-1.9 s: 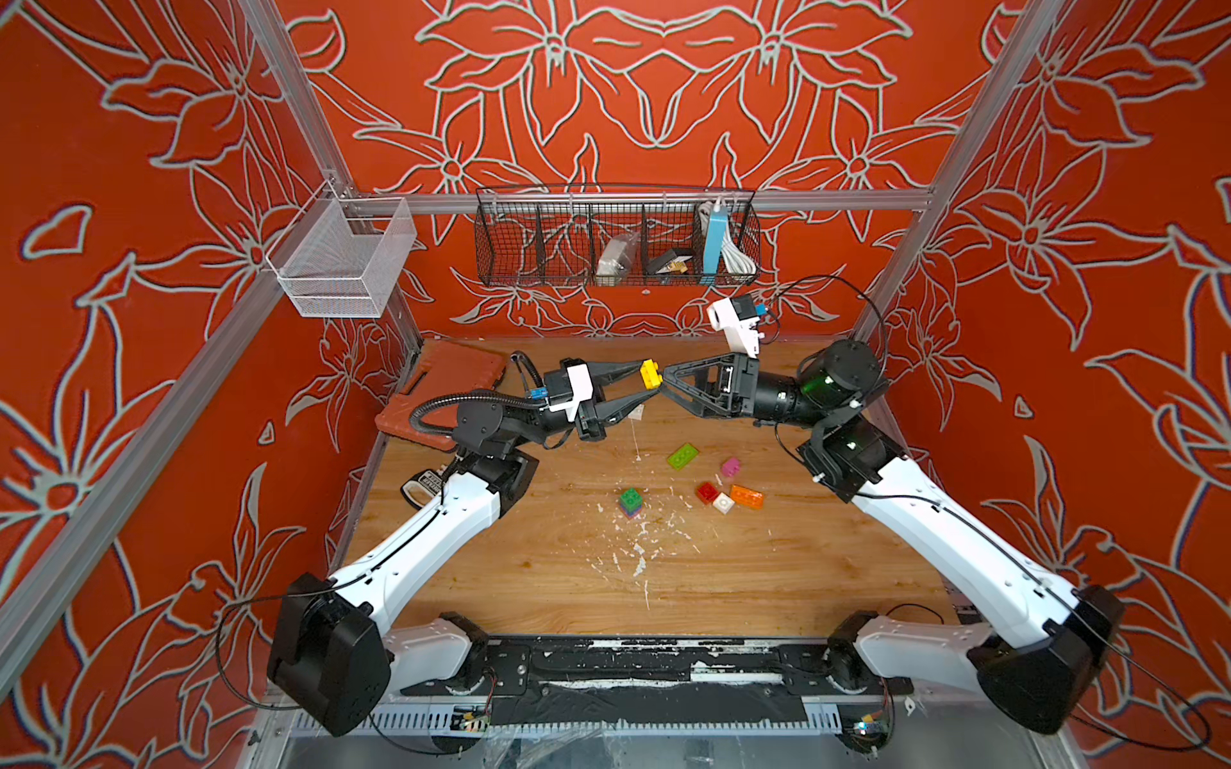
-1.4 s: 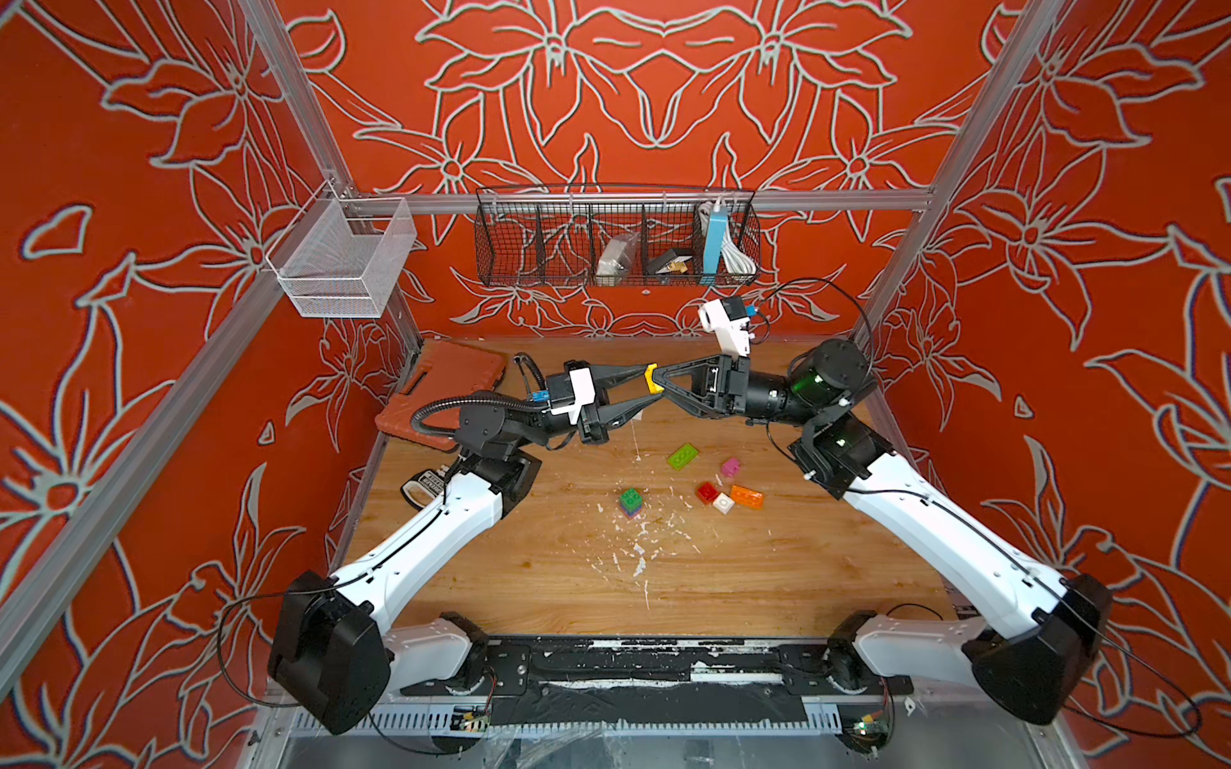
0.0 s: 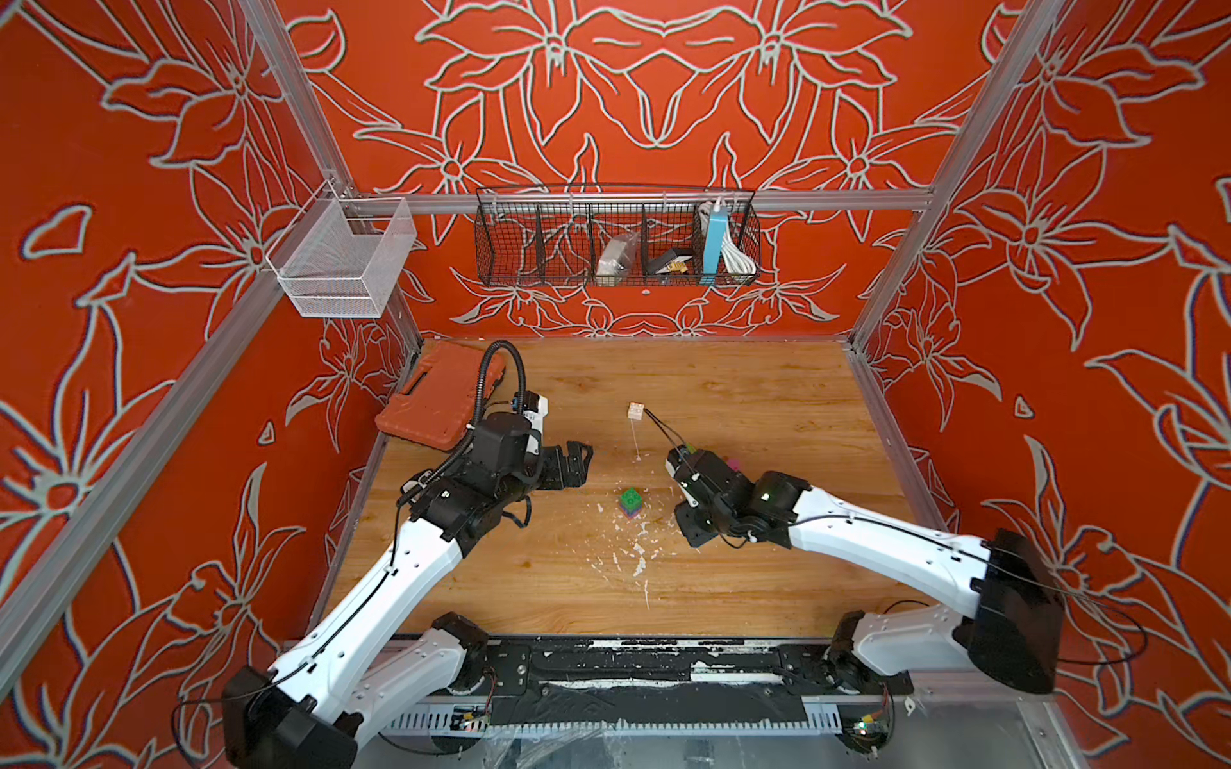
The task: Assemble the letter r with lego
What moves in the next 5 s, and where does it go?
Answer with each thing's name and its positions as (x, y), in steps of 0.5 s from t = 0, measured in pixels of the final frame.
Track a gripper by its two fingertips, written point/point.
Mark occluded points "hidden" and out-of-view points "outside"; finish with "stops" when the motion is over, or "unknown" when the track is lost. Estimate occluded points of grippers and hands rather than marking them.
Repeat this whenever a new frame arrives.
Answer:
long lime green lego brick: hidden (681, 456) (681, 456) (681, 456) hidden hidden hidden hidden hidden (675, 381) (667, 404)
robot's left gripper: (545, 452)/(591, 450) (528, 472)/(573, 457) (526, 473)/(572, 462) (579, 464)/(622, 472) (652, 469)/(681, 484) (667, 446)/(698, 471) (669, 450)/(693, 472) (670, 454)/(690, 472) (670, 462)/(679, 470) (672, 396)/(684, 402) (664, 428)/(672, 431)
robot's right gripper: (679, 518)/(693, 511) (664, 533)/(676, 525) (652, 535)/(677, 521) (712, 478)/(739, 481) (747, 482)/(768, 497) (753, 486)/(774, 498) (755, 488)/(775, 500) (753, 484)/(774, 496) (754, 484)/(774, 495) (747, 429)/(767, 438) (702, 402)/(711, 388)

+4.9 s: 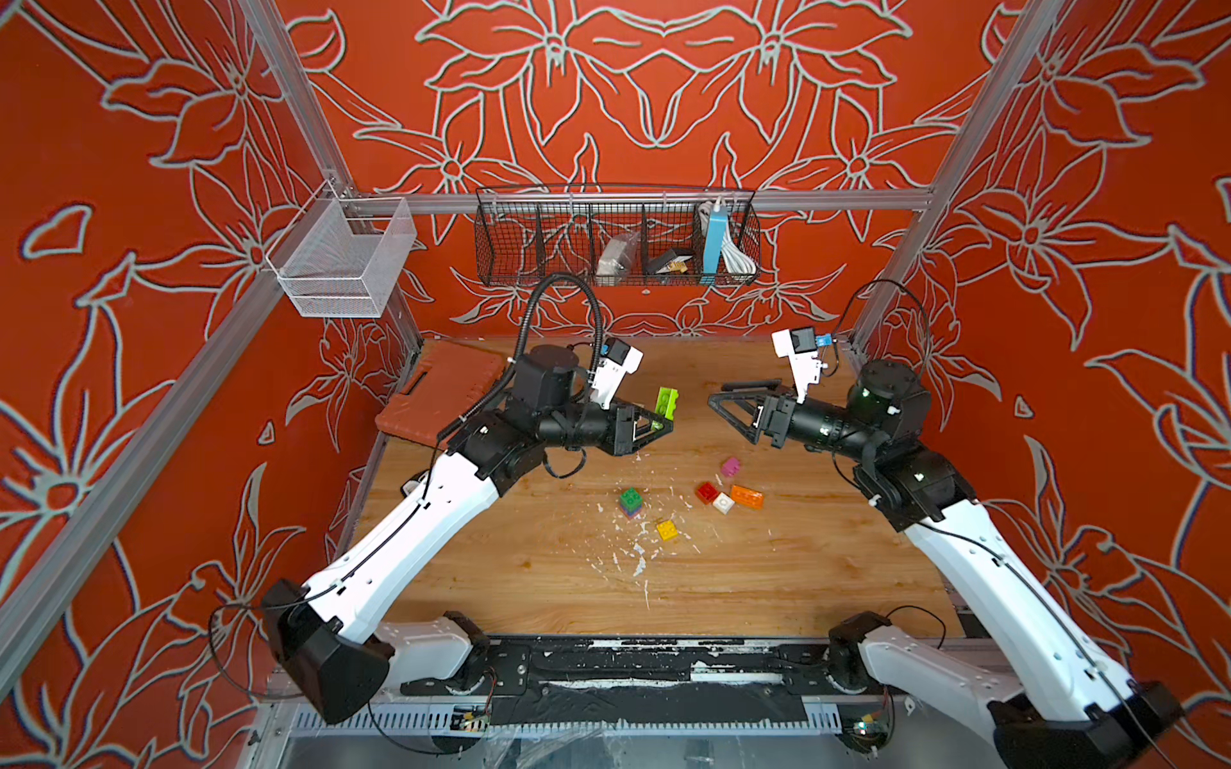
long lime green lego brick: (665, 406) (671, 400) (673, 396) (673, 398) (673, 399) (679, 407) (693, 425) (709, 490) (701, 533) (691, 548) (682, 548)
robot's left gripper: (662, 424)/(671, 427) (669, 421)/(673, 428) (672, 419)/(675, 427) (673, 420)/(675, 428) (673, 420)/(676, 429) (673, 420)/(676, 429) (647, 422)/(669, 446) (586, 465)/(630, 471) (557, 486)/(594, 474) (550, 496)/(586, 481) (550, 495)/(586, 480)
robot's right gripper: (710, 398)/(723, 389) (698, 395)/(694, 379) (690, 404)/(679, 387) (681, 397)/(674, 387) (675, 395)/(671, 388) (674, 394)/(671, 388) (688, 408)/(694, 400) (694, 483)/(704, 472) (685, 524)/(696, 514) (674, 537)/(688, 530) (667, 535)/(680, 529)

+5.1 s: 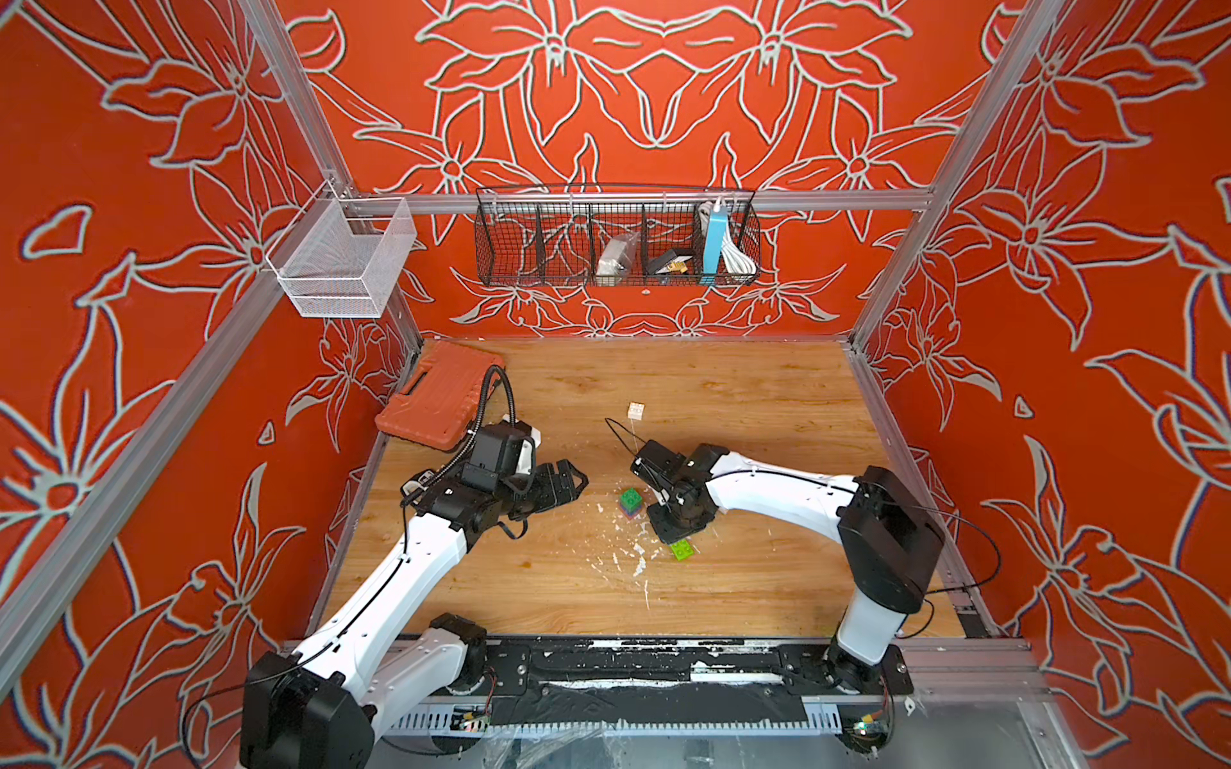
long lime green lego brick: (681, 548) (681, 552) (678, 550) (679, 550) (690, 552) (704, 555) (710, 556) (711, 557) (703, 555) (688, 551) (679, 550)
robot's left gripper: (550, 495)/(586, 480) (551, 495)/(587, 481) (551, 495)/(587, 481) (552, 496)/(588, 482) (552, 491)/(589, 481) (561, 494)/(601, 489) (559, 494)/(599, 489) (557, 495)/(598, 489) (566, 510)/(592, 497) stops
robot's right gripper: (665, 534)/(678, 529) (667, 539)/(680, 534) (665, 538)/(678, 533) (665, 538)/(679, 531) (682, 531)/(696, 524) (695, 542)/(708, 537) (696, 543)/(709, 537) (696, 546)/(710, 539) (684, 529)/(698, 523) (666, 532)/(680, 526) (665, 537)/(679, 532)

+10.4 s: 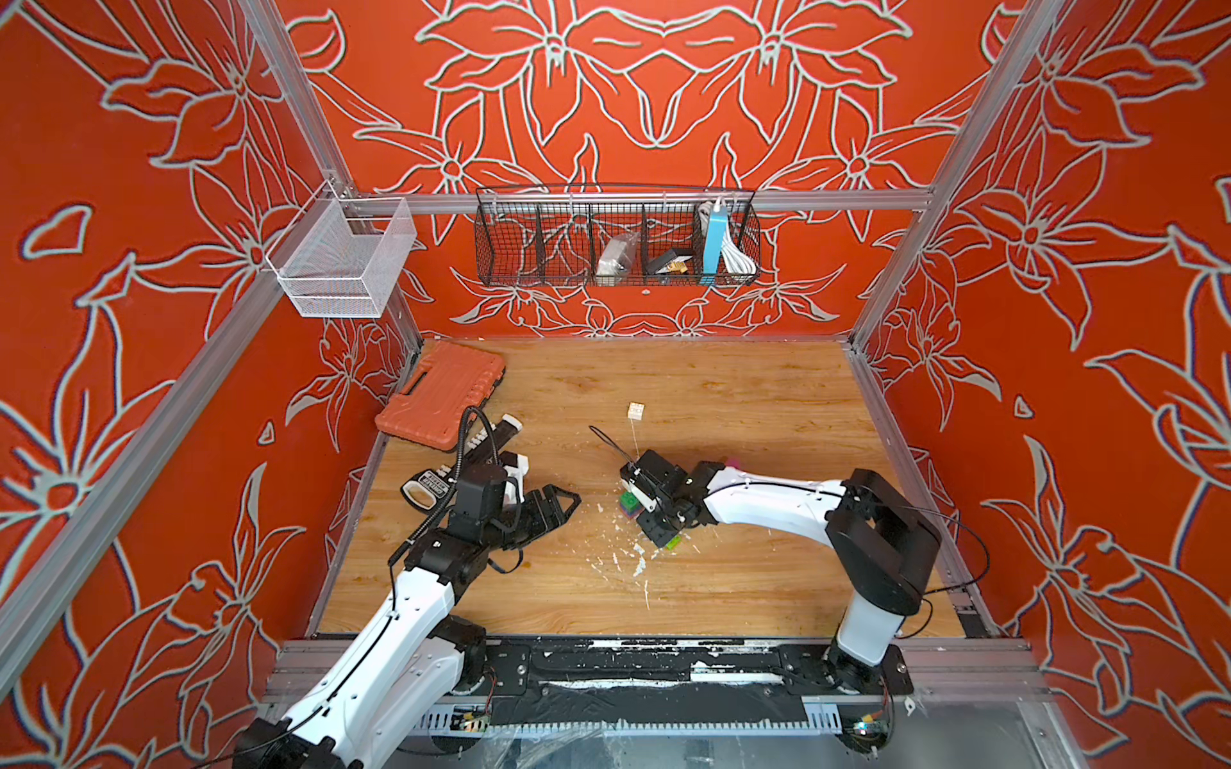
long lime green lego brick: (671, 538) (675, 540) (683, 542) (686, 544) (703, 551) (713, 561) (716, 565) (716, 565) (716, 565) (710, 551) (702, 544)
robot's left gripper: (553, 515)/(579, 499) (543, 511)/(573, 492) (540, 512)/(572, 494) (539, 510)/(572, 493) (548, 512)/(586, 500) (553, 509)/(592, 501) (547, 492)/(590, 487) (547, 492)/(590, 487) (548, 492)/(591, 487) (554, 500)/(590, 486) (581, 498)/(604, 477)
robot's right gripper: (653, 534)/(663, 525) (658, 534)/(668, 525) (667, 536)/(677, 526) (668, 537)/(678, 527) (688, 538)/(699, 530) (700, 554)/(712, 547) (696, 553)/(718, 542) (697, 554)/(715, 544) (699, 557)/(714, 548) (701, 550)/(713, 542) (684, 534)/(696, 526)

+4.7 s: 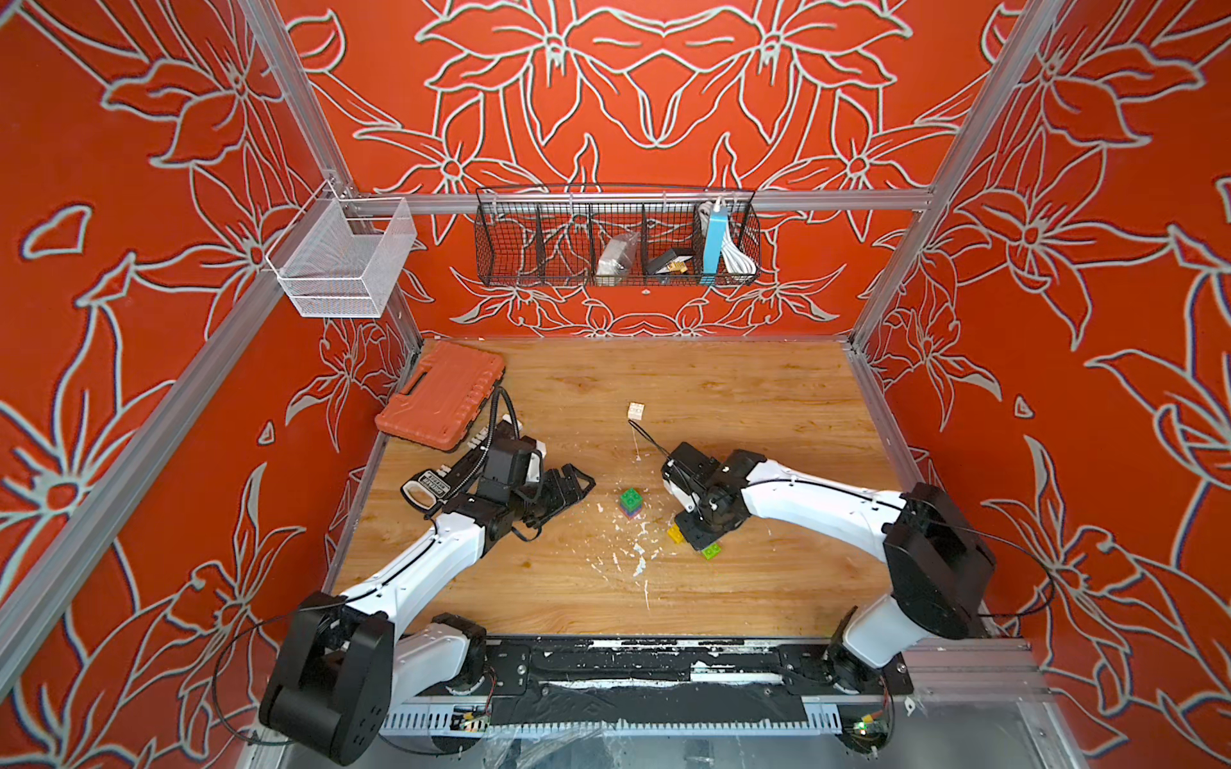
robot's left gripper: (565, 503)/(594, 483) (583, 496)/(604, 475) (583, 496)/(605, 475) (582, 499)/(604, 478) (572, 514)/(602, 496) (567, 510)/(599, 494) (555, 508)/(597, 497) (557, 515)/(602, 509) stops
robot's right gripper: (692, 538)/(704, 530) (683, 535)/(694, 527) (681, 541)/(693, 533) (680, 540)/(691, 532) (680, 542)/(691, 533) (681, 548)/(691, 538) (681, 539)/(693, 531) (666, 528)/(689, 515) (672, 536)/(691, 525) (676, 538)/(693, 528) (685, 540)/(697, 533)

